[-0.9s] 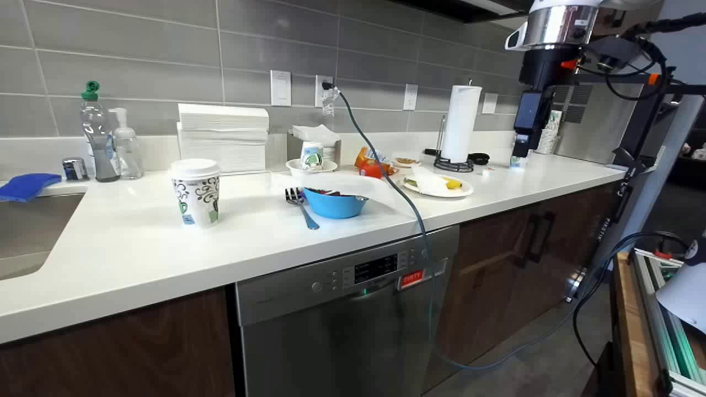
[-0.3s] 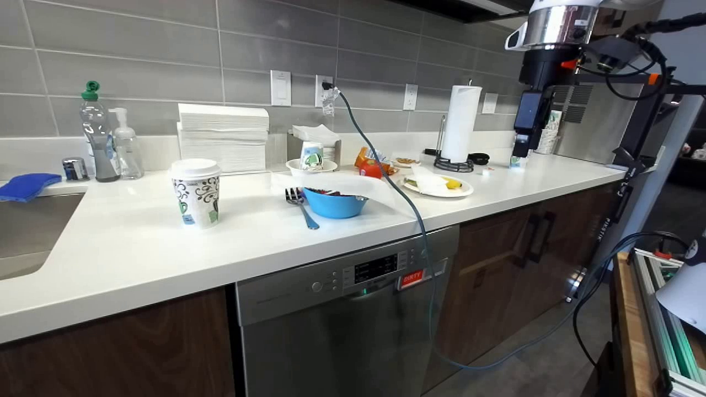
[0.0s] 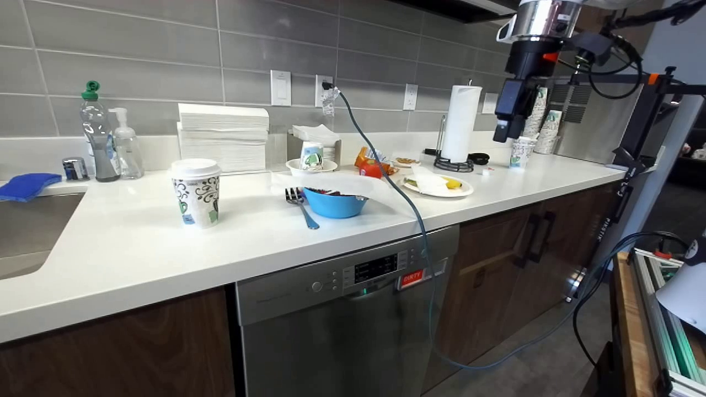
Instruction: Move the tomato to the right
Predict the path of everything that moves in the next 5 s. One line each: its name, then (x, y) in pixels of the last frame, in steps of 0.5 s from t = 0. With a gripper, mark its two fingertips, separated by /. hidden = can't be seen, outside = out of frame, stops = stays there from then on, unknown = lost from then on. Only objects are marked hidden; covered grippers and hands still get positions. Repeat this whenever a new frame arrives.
gripper: (511, 138)/(499, 142) (469, 117)/(463, 116) (461, 114)/(456, 115) (451, 113)/(446, 114) (422, 128)/(420, 132) (405, 143)/(407, 150) (393, 149)/(393, 155) (390, 149)/(389, 156) (384, 156)/(384, 166) (377, 160)/(377, 170) (372, 166)/(372, 178)

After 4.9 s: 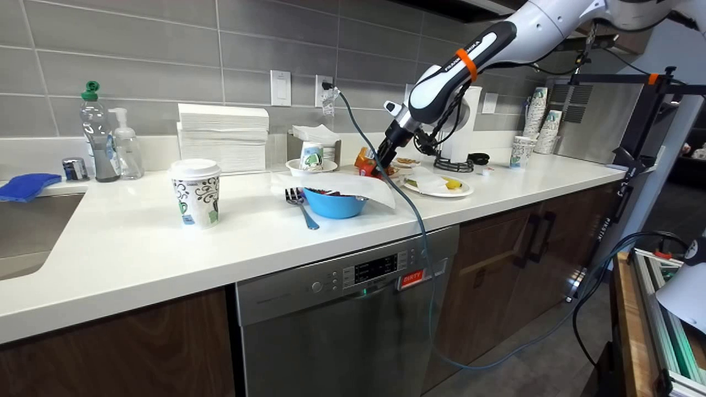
red tomato: (372, 171) (368, 168) (373, 161) (399, 150) (412, 156) (426, 162) (433, 170) (434, 179) stops
gripper: (373, 164)/(373, 176) (371, 169)/(371, 179) (367, 159)/(367, 166) (406, 150)/(402, 155) (429, 149)/(423, 154) (430, 155)/(425, 159) (439, 170)/(433, 174) (439, 179)/(433, 185) (435, 179)/(428, 185) (432, 175)/(423, 181) (443, 148)/(433, 153)

